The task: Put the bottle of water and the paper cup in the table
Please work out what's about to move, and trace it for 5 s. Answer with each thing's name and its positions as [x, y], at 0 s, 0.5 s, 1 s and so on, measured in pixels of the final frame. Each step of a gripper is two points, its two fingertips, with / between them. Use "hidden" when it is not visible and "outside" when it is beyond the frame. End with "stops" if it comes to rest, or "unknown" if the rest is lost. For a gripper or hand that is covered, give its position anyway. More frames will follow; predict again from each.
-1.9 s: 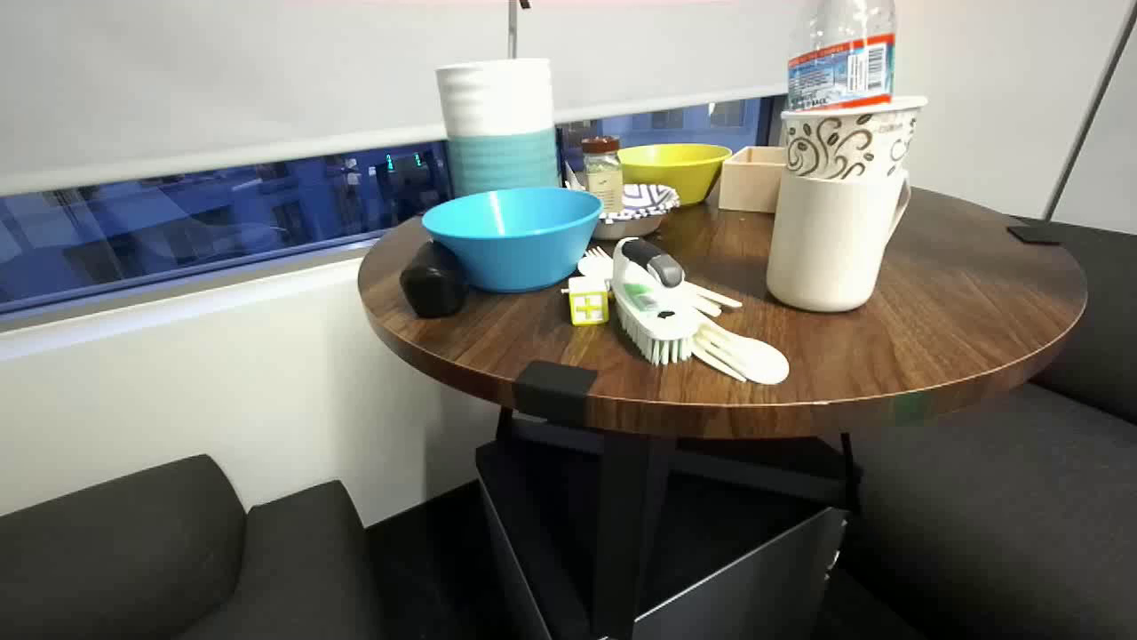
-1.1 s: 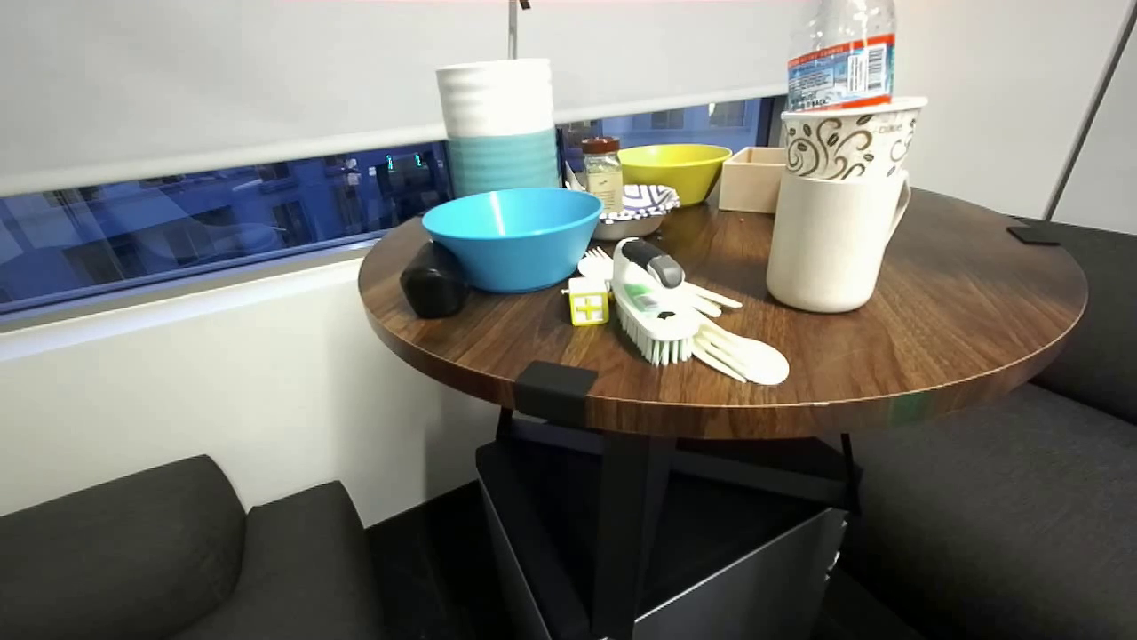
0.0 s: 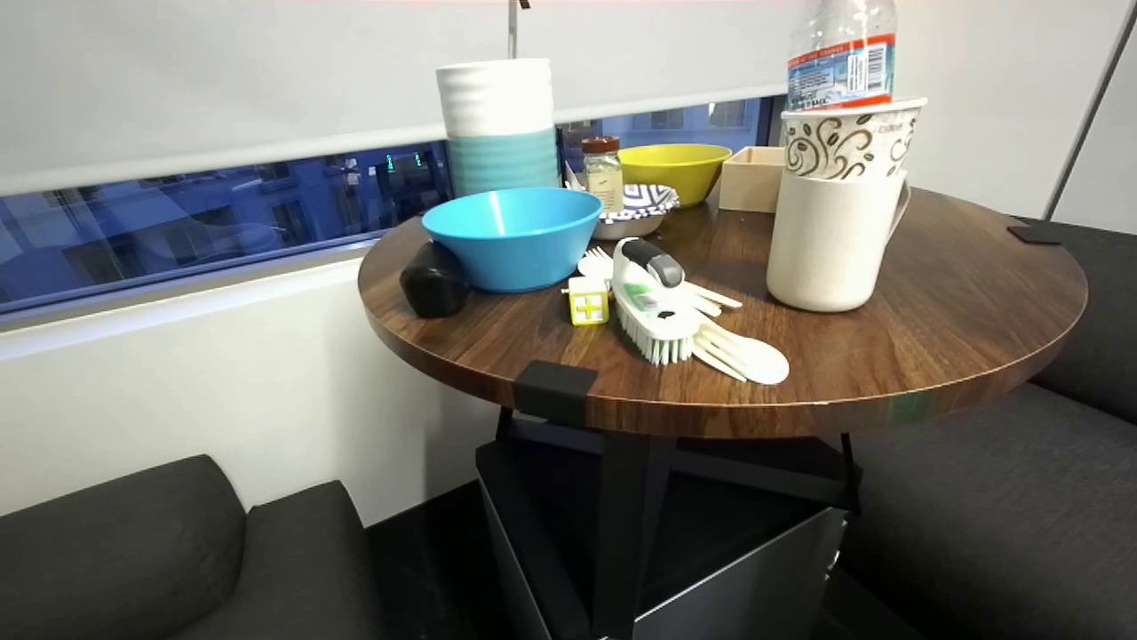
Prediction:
clear plastic water bottle: [839, 94] [839, 94] [839, 94] [839, 94] [839, 94] [839, 94] [839, 94] [839, 94] [839, 94] [841, 79] [845, 46]

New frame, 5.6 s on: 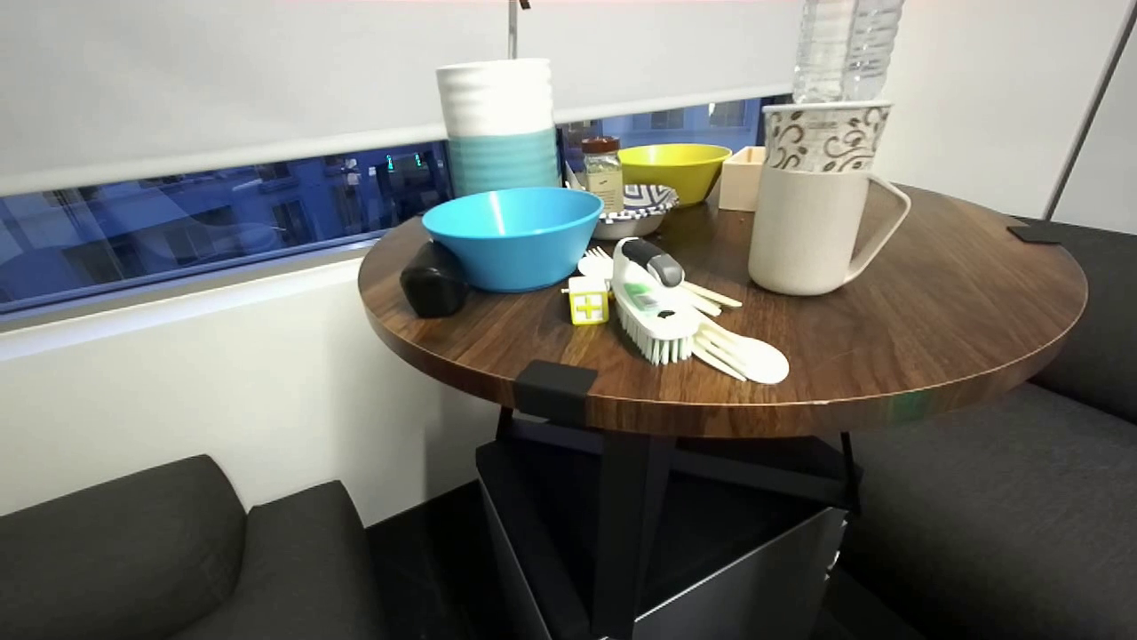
clear plastic water bottle: [851, 7] [890, 6] [929, 5] [907, 75] [917, 135] stops
black robot gripper: outside outside outside outside [920, 32]/[947, 30] outside outside outside outside outside [838, 78]/[936, 98]

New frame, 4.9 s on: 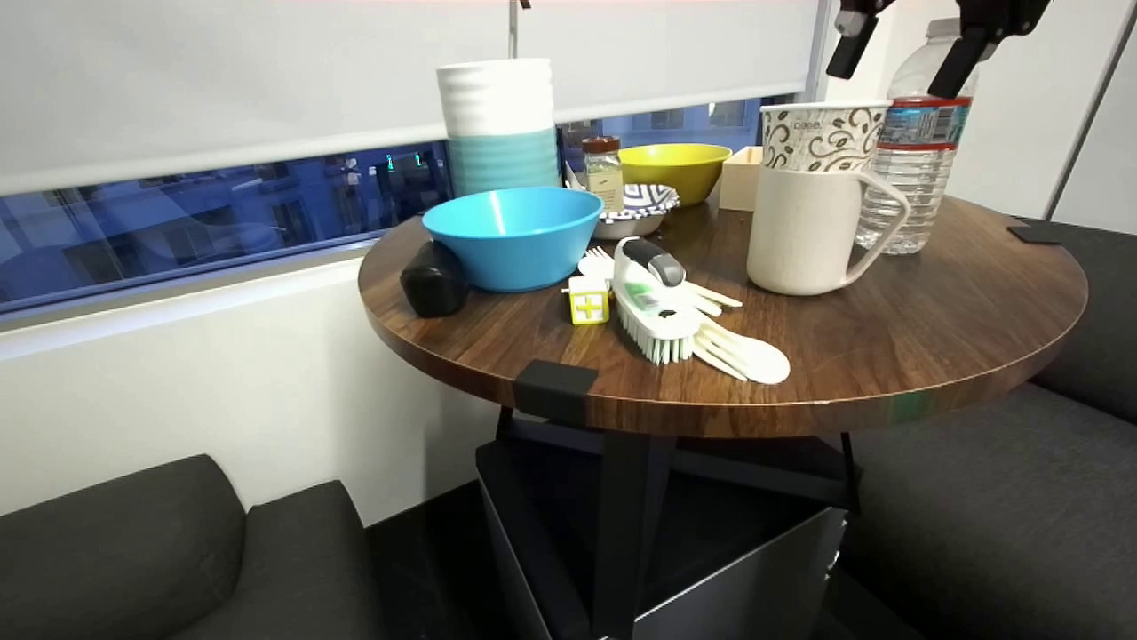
patterned paper cup: [814, 172] [814, 172] [807, 166] [799, 155] [796, 148] [797, 147] [799, 147] [803, 151] [814, 124] [828, 71] [853, 19]
cream mug with handle: [815, 228] [815, 228] [809, 222] [800, 212] [796, 205] [796, 204] [797, 204] [799, 211] stops
black robot gripper: [839, 75]/[942, 94] [833, 101]/[899, 120] [848, 110]/[876, 120] [854, 102]/[865, 108] [850, 95]/[861, 100] [850, 92]/[860, 97] [849, 92]/[860, 97] [852, 94]/[863, 100] outside outside outside

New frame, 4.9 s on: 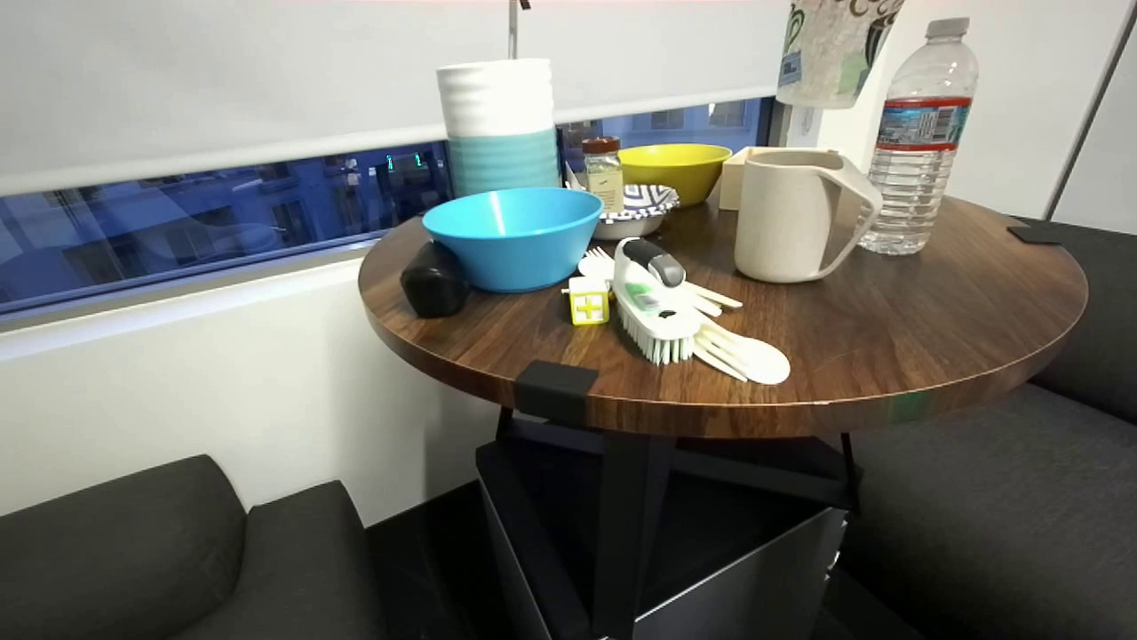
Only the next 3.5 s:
patterned paper cup: [839, 32] [904, 13] [972, 80] [990, 179] [992, 222] [986, 237] stops
black robot gripper: outside outside outside [1014, 137]/[1029, 144] [1010, 114]/[1032, 126] [1003, 80]/[1038, 98] outside outside

